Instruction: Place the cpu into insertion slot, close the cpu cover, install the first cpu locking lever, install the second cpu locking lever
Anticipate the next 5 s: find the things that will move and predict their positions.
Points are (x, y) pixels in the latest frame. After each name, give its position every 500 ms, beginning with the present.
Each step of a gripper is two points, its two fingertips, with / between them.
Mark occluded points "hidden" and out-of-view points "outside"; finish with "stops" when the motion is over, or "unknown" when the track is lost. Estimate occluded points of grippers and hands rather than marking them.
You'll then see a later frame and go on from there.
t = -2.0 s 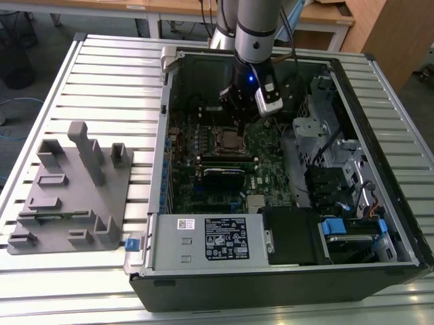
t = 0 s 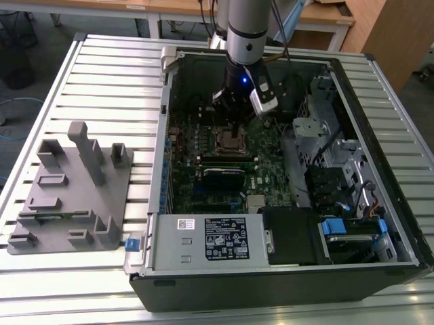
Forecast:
black robot gripper: (233, 137)/(235, 138) (229, 138)/(232, 139) (226, 139)/(229, 139) (223, 139)/(226, 140) (222, 139)/(225, 140) (221, 140)/(223, 141) (220, 141)/(222, 142) stops

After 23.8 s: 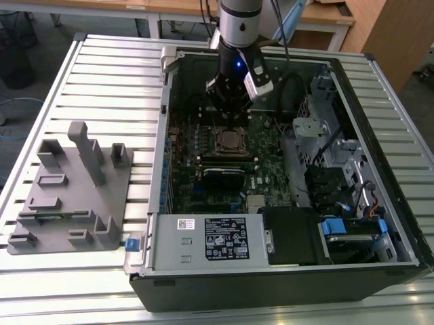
black robot gripper: (229, 129)/(231, 130) (227, 129)/(230, 129) (225, 128)/(228, 129) (223, 127)/(226, 128) (222, 127)/(224, 127) (219, 127)/(222, 127) (217, 127)/(220, 127) (216, 126)/(219, 127) stops

